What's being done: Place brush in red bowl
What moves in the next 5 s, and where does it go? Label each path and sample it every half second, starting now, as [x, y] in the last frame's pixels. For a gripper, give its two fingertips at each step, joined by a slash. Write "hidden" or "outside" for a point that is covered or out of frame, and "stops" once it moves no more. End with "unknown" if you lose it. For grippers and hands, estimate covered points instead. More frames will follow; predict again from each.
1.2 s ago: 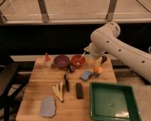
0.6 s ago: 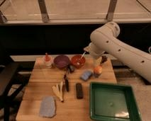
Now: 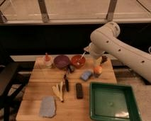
robot's right gripper: [96, 67]/[86, 52] [96, 67]/[86, 52] [96, 67]/[86, 52] [95, 66]/[83, 53] [83, 67]/[67, 59] [76, 72]/[60, 67] [73, 76]/[58, 71] [73, 77]/[59, 71] [72, 78]/[58, 73] [73, 81]/[60, 76] [70, 82]/[64, 79]

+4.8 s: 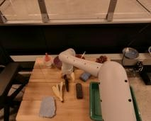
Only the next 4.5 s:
black-handled dish brush: [68, 77] [68, 76] [69, 74] [69, 72] [70, 66] [71, 61] [72, 59] [72, 59] [72, 59] [71, 63]
robot's right gripper: [71, 82]/[62, 79] [68, 80]/[66, 80] [68, 79]/[67, 79] [68, 73]/[67, 73] [68, 68]/[67, 67] [70, 62]/[69, 61] [71, 60]/[70, 60] [72, 61]/[70, 57] [74, 64]/[69, 54] [75, 64]/[69, 53]

